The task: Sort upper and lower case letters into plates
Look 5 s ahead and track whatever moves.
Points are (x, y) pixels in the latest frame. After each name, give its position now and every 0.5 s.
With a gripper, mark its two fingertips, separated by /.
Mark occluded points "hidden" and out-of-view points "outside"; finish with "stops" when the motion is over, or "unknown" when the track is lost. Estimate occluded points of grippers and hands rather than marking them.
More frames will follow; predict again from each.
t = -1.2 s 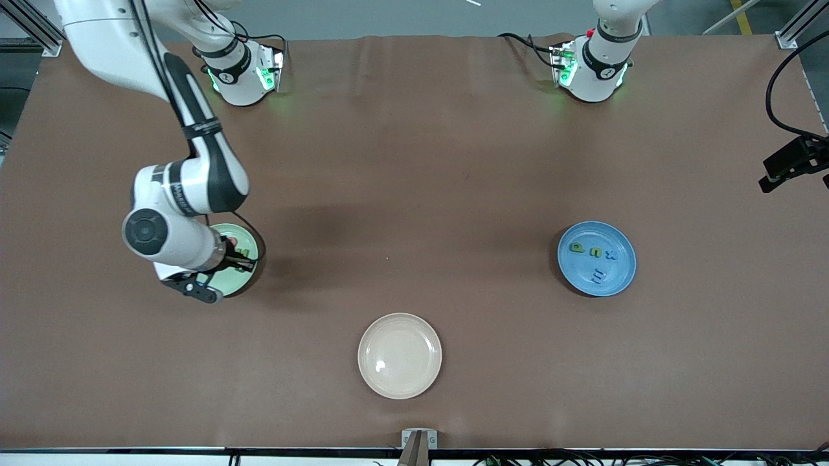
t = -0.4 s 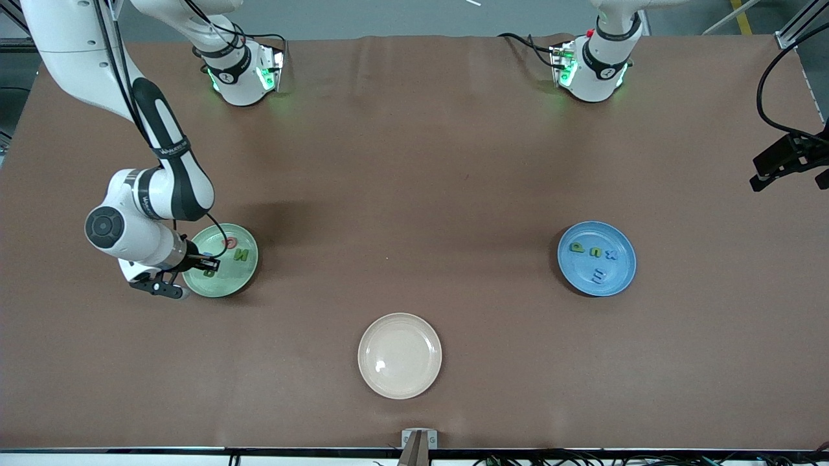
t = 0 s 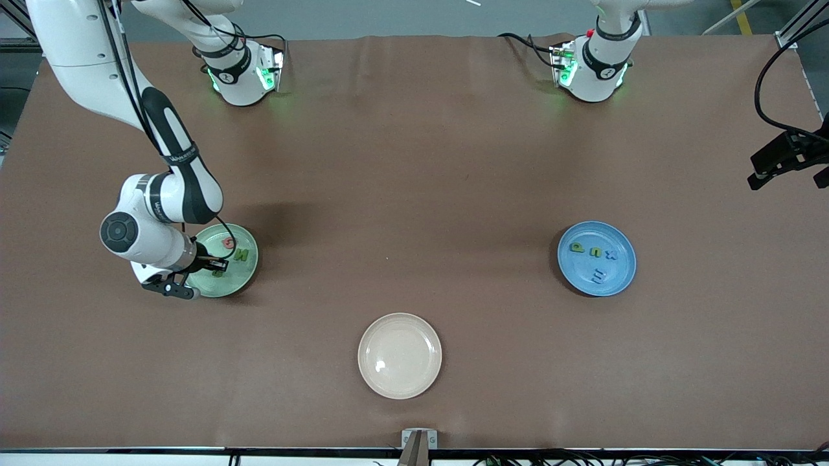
robot's right gripper: (215, 267)/(223, 268) (216, 266)/(225, 268) (198, 263)/(228, 270) (149, 253)/(187, 257) (90, 243)/(136, 244) (81, 243)/(128, 244) (69, 248)/(118, 248) (79, 242)/(128, 241) (69, 232)/(118, 233) (59, 199)/(109, 199) (50, 180)/(102, 180)

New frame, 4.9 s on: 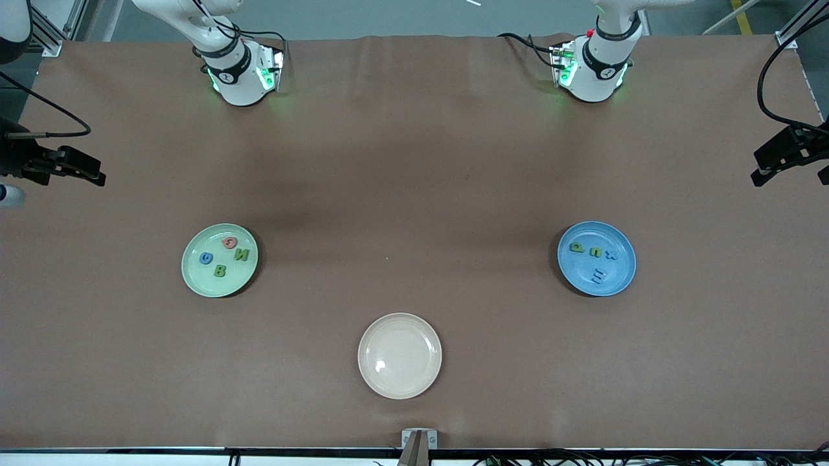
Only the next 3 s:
robot's left gripper: (756, 182)/(819, 180) (756, 182)/(819, 180) (756, 182)/(819, 180) (756, 182)/(819, 180) (733, 168)/(788, 169) stops
robot's right gripper: (52, 181)/(103, 181) (42, 172)/(94, 172) (38, 167)/(89, 168) (36, 168)/(87, 169) (32, 166)/(84, 167) (39, 161)/(90, 161) (47, 161)/(99, 160)

